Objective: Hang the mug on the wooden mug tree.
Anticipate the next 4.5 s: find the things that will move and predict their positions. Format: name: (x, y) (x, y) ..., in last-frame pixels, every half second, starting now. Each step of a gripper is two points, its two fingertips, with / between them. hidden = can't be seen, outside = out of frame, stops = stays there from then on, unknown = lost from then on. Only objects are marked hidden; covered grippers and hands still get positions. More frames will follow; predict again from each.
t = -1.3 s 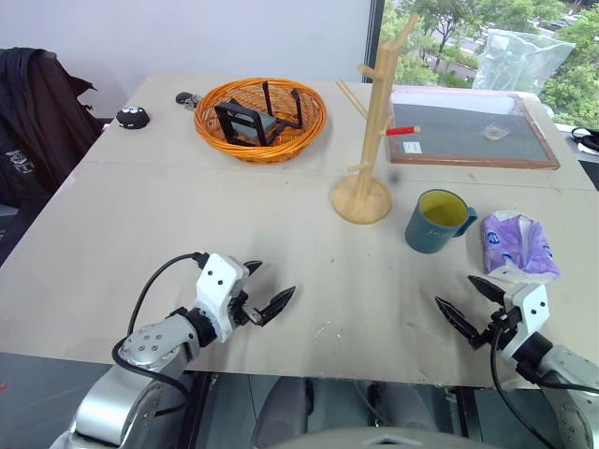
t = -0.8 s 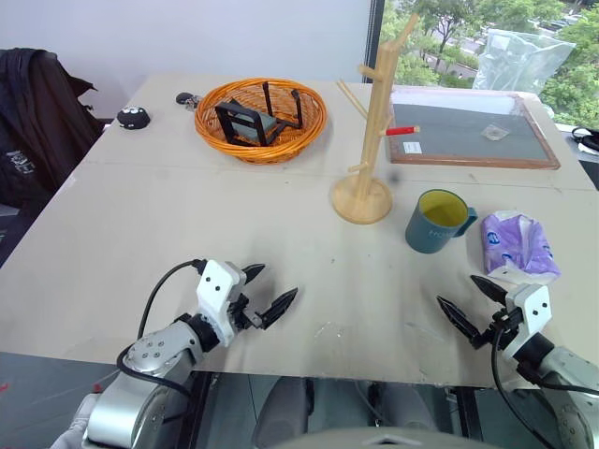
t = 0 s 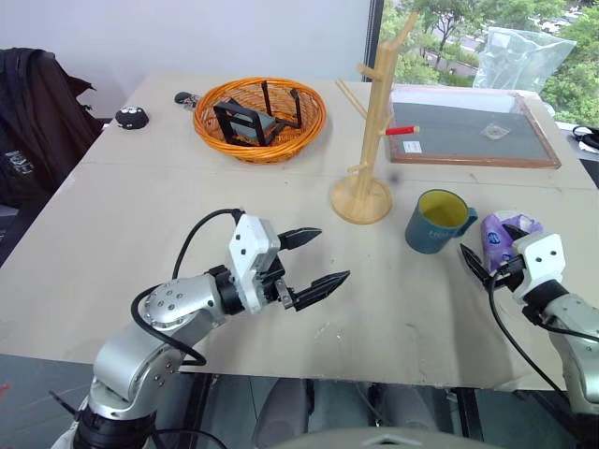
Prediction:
teal mug with yellow-green interior: (438, 221) (434, 220) (428, 219) (429, 217) (437, 174) (419, 166) (409, 165) (395, 166) (389, 168) (387, 166)
purple tissue pack: (518, 246) (513, 234) (507, 218) (504, 212) stops
left gripper: (322, 230)/(350, 271) (331, 232)/(359, 275) (335, 235)/(361, 278) (331, 227)/(360, 270) (334, 169)/(371, 202) (302, 145)/(350, 172) (296, 148)/(345, 176) (293, 153)/(342, 180) (285, 199)/(327, 224) (273, 253)/(308, 277)
right gripper: (503, 224)/(461, 243) (484, 217)/(455, 230) (460, 210)/(447, 217) (453, 202)/(447, 208) (449, 136)/(447, 145) (426, 130)/(427, 138) (412, 125)/(415, 135) (416, 103)/(414, 132) (437, 156)/(424, 195) (442, 248)/(419, 273)

